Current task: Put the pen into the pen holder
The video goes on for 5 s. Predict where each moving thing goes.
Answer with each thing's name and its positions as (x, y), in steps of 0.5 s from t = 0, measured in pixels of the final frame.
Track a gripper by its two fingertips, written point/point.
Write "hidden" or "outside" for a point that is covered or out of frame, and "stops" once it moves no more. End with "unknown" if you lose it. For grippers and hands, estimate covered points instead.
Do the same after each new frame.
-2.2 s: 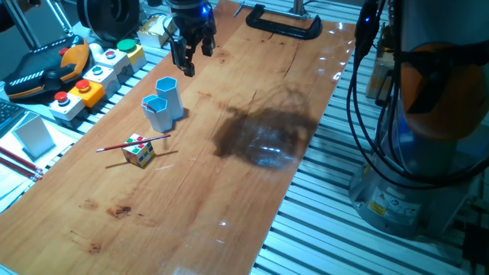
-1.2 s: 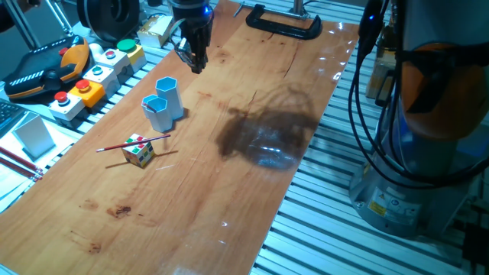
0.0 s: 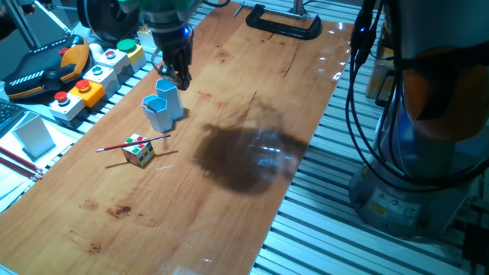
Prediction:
gripper: (184, 86)/(184, 86) (182, 93)/(182, 93) (180, 96)/(180, 96) (179, 100)/(179, 100) (179, 101)/(179, 100) (178, 101)/(178, 101) (178, 102)/(178, 102) stops

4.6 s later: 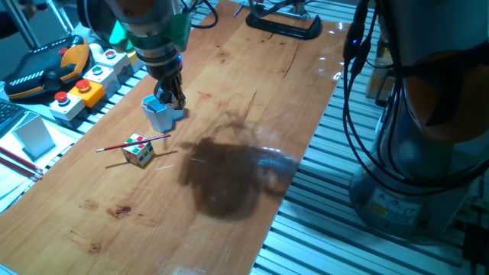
gripper: (179, 105)/(179, 105) (179, 105)/(179, 105) (176, 106)/(176, 106) (158, 115)/(158, 115) (145, 127)/(145, 127) (135, 138)/(135, 138) (130, 142)/(130, 142) (129, 145)/(129, 145) stops

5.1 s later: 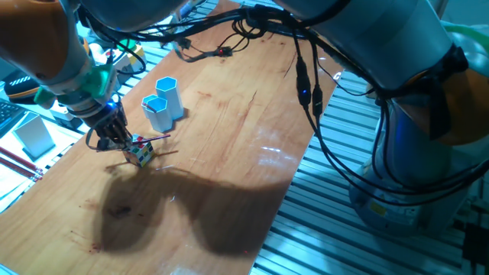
gripper: (126, 145)/(126, 144) (121, 144)/(121, 144) (112, 146)/(112, 146) (111, 146)/(111, 146) (113, 145)/(113, 144) (111, 149)/(115, 138) (113, 149)/(116, 137) (116, 148)/(119, 138) (116, 149)/(118, 139) (115, 149)/(117, 141) (114, 149)/(116, 144)

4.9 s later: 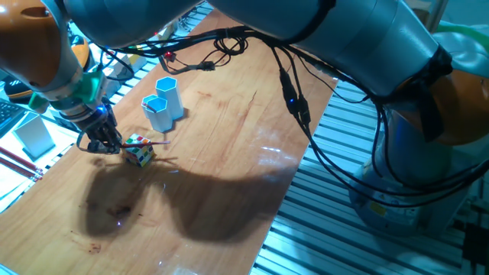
red pencil: (133, 145) (131, 144) (133, 135) (140, 130) (145, 127) (147, 126) (148, 127) (150, 128) (148, 130) (146, 132) (144, 134)
gripper: (115, 148)/(116, 143) (113, 145)/(113, 143) (113, 135)/(113, 133) (118, 128)/(118, 126) (123, 124)/(124, 122) (125, 124)/(125, 122) (126, 122)/(127, 121) stops

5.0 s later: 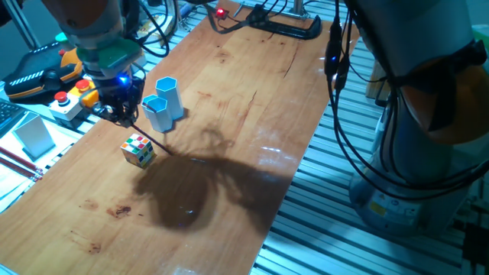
red pencil: (144, 134) (146, 132) (147, 130) (151, 127) (156, 123) (155, 123) (154, 123) (154, 123) (154, 123) (153, 123) (156, 119)
gripper: (127, 122)/(129, 121) (127, 122)/(129, 121) (129, 119)/(131, 118) (137, 112)/(138, 111) (142, 108)/(144, 107) (144, 107)/(146, 106) (146, 107)/(148, 106) stops

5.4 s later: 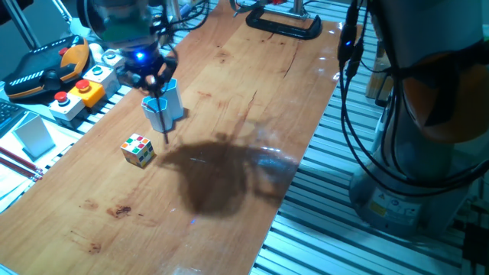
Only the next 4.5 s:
red pencil: (160, 112) (167, 106) (169, 104) (171, 104) (171, 105) (169, 94) (166, 80) (168, 68) (173, 56) (174, 55)
gripper: (156, 93)/(158, 93) (164, 88)/(166, 88) (165, 87)/(167, 87) (167, 86)/(169, 86) (167, 86)/(169, 85) (167, 85)/(169, 85) (163, 67)/(165, 67) (166, 44)/(168, 44) (174, 37)/(176, 37) (178, 35)/(179, 35)

